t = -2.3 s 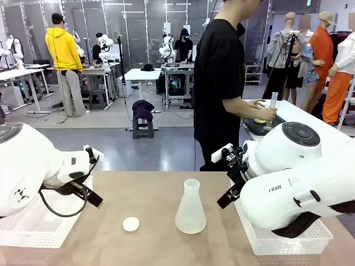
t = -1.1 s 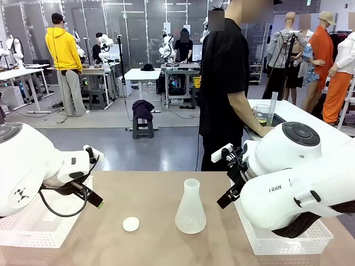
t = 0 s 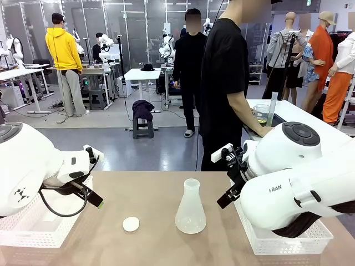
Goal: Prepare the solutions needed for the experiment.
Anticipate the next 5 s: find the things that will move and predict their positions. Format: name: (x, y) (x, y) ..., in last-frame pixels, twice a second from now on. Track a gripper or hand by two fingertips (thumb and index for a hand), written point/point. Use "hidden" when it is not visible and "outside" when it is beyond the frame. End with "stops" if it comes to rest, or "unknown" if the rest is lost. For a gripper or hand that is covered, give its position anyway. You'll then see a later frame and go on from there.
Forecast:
plastic graduated cylinder: (271, 111) hidden hidden (271, 111) (272, 111) (269, 109) (247, 111) (209, 115) (171, 119) (146, 124) (146, 134)
clear plastic beaker with handle: (262, 114) (262, 114) (262, 114) (262, 114) (262, 113) hidden (261, 114) (231, 118) (202, 122) (184, 129) (185, 142)
hand on the left: (273, 127)/(277, 131) outside outside (270, 116)/(272, 120) (270, 115)/(273, 120) (267, 116)/(269, 121) (248, 115)/(250, 122) (211, 120)/(212, 128) (175, 124)/(175, 133) (151, 129)/(150, 139) (151, 138)/(148, 149)
hand on the right: (254, 112)/(258, 110) outside (253, 109)/(258, 105) (253, 109)/(259, 105) (254, 108)/(260, 104) (257, 106)/(263, 103) (255, 103)/(262, 103) (230, 106)/(236, 109) (204, 109)/(210, 114) (188, 115)/(194, 121) (190, 126)/(196, 133)
robot's left gripper: (100, 205)/(82, 193) (104, 192)/(86, 180) (103, 192)/(84, 180) (101, 179)/(81, 176) (97, 167)/(79, 172) (97, 163)/(79, 170) (97, 151)/(88, 165) (97, 153)/(88, 167) (90, 138)/(91, 155) (94, 137)/(96, 155) (87, 153)/(85, 172)
robot's right gripper: (240, 191)/(222, 205) (249, 168)/(228, 182) (251, 166)/(229, 180) (249, 178)/(224, 182) (245, 176)/(220, 173) (242, 177)/(219, 171) (237, 173)/(217, 159) (237, 174)/(217, 159) (231, 174)/(216, 154) (229, 173)/(215, 151) (229, 173)/(215, 152)

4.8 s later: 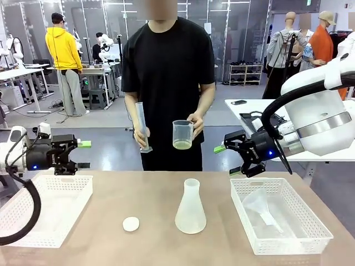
plastic graduated cylinder: (143, 127) (149, 141) (144, 145) (139, 148) (133, 150) (135, 149) (140, 150) (143, 151) (145, 151) stops
clear plastic beaker with handle: (183, 135) (188, 152) (186, 154) (185, 155) (186, 153) (184, 155) (180, 157) (184, 158) (187, 158) stops
hand on the left: (149, 132)/(146, 144) (155, 146)/(151, 158) (150, 150)/(146, 160) (145, 153)/(142, 162) (140, 155)/(138, 165) (142, 154)/(139, 163) (146, 155)/(143, 163) (150, 156)/(146, 164) (152, 157)/(148, 164) stops
hand on the right: (187, 120)/(194, 126) (194, 136)/(200, 144) (191, 137)/(197, 144) (189, 137)/(195, 145) (188, 135)/(196, 142) (188, 137)/(195, 144) (185, 140)/(192, 147) (189, 140)/(197, 147) (192, 140)/(199, 147) stops
robot's left gripper: (92, 149)/(90, 168) (77, 152)/(78, 174) (71, 152)/(74, 175) (72, 152)/(74, 176) (72, 153)/(74, 177) (72, 153)/(74, 177) (72, 153)/(74, 177) (72, 152)/(74, 176) (74, 155)/(76, 179) (72, 154)/(73, 178) (72, 154)/(73, 178)
robot's right gripper: (229, 173)/(215, 152) (229, 173)/(215, 152) (229, 173)/(215, 152) (239, 174)/(221, 160) (247, 172)/(233, 170) (249, 171)/(234, 170) (246, 168)/(242, 178) (253, 176)/(256, 188) (253, 175)/(259, 189) (254, 179)/(268, 193) (255, 188)/(269, 200)

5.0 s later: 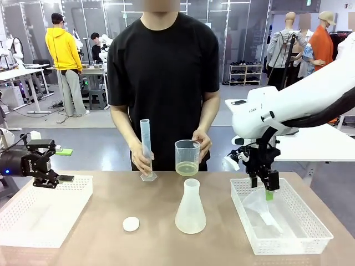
clear plastic funnel: (261, 208) (261, 208) (261, 208) (261, 208) (260, 208) (258, 203) (256, 191) (256, 173) (257, 156) (258, 139) (239, 138)
robot's right gripper: (255, 188)/(269, 200) (254, 192)/(269, 199) (255, 195)/(269, 201) (259, 199)/(267, 202) (262, 202)/(263, 202) (263, 201)/(264, 202) (260, 187)/(261, 187) (260, 157)/(261, 157) (262, 136)/(262, 137) (261, 138)/(261, 139) (242, 138)/(242, 139)

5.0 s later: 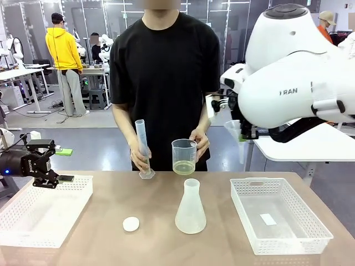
clear plastic funnel: (239, 138) (210, 141) (190, 144) (192, 147) (192, 151) (190, 159) (189, 166) (188, 173) (189, 178) (189, 181) (190, 181)
robot's right gripper: (242, 138)/(242, 139) (206, 139)/(207, 140) (196, 146)/(196, 147) (198, 148)/(199, 149) (198, 152)/(198, 153) (197, 160)/(197, 161) (195, 168)/(195, 169) (194, 174)/(194, 175) (194, 177)/(195, 179) (193, 174)/(197, 185) (193, 174)/(198, 187)

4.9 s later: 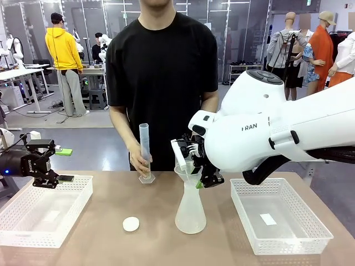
clear plastic beaker with handle: (187, 157) (189, 157) (189, 157) (189, 157) (190, 156) (193, 153) (204, 146) (208, 143) (209, 144) stops
hand on the left: (152, 160)/(148, 165) (153, 160)/(149, 165) (154, 159)/(150, 164) (153, 158)/(150, 164) (152, 158)/(148, 164) (150, 155)/(147, 163) (147, 145)/(146, 159) (149, 148)/(147, 162) (150, 147)/(146, 161) (151, 145)/(145, 158) (151, 143)/(145, 156)
hand on the right: outside outside outside outside (195, 137)/(202, 144) (198, 134)/(205, 141) (208, 127)/(216, 133) (209, 122)/(214, 127) (206, 125)/(213, 128) (202, 128)/(211, 129) (201, 129)/(210, 129)
robot's right gripper: (193, 174)/(198, 187) (193, 174)/(198, 187) (186, 177)/(191, 190) (191, 165)/(199, 184) (210, 148)/(217, 168) (239, 149)/(239, 166) (242, 152)/(242, 170) (255, 161)/(248, 171) (266, 180)/(256, 174) (262, 184)/(255, 169) (258, 184)/(252, 168)

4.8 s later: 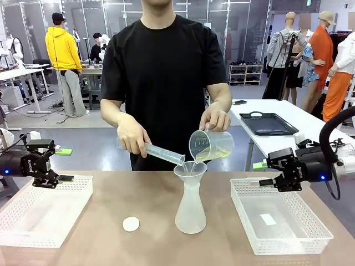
plastic graduated cylinder: (151, 150) (151, 149) (151, 146) (152, 145) (153, 145) (154, 146) (149, 145) (141, 145) (143, 144) (157, 143) (204, 165)
clear plastic beaker with handle: (211, 145) (212, 145) (212, 145) (212, 144) (212, 141) (209, 140) (199, 149) (196, 152) (196, 150) (217, 150) (250, 171)
hand on the left: (151, 144)/(145, 157) (151, 141)/(144, 155) (152, 139)/(145, 152) (152, 138)/(144, 151) (153, 139)/(148, 153) (152, 140)/(151, 155) (151, 142)/(149, 153) (146, 147)/(140, 151) (147, 146)/(144, 151) (156, 141)/(160, 150) (206, 157)/(211, 166)
hand on the right: (201, 129)/(210, 129) (200, 129)/(210, 129) (197, 131)/(205, 130) (196, 132)/(203, 131) (204, 124)/(210, 126) (211, 119)/(217, 124) (204, 132)/(210, 138) (199, 135)/(206, 140) (201, 132)/(207, 138) (219, 132)/(226, 137) (252, 152)/(261, 158)
robot's right gripper: (260, 184)/(254, 167) (257, 185)/(252, 169) (257, 185)/(252, 168) (257, 185)/(252, 168) (257, 185)/(252, 168) (257, 185)/(252, 168) (257, 185)/(252, 168) (247, 179)/(241, 163) (242, 165)/(230, 154) (255, 167)/(236, 164) (256, 169)/(236, 166)

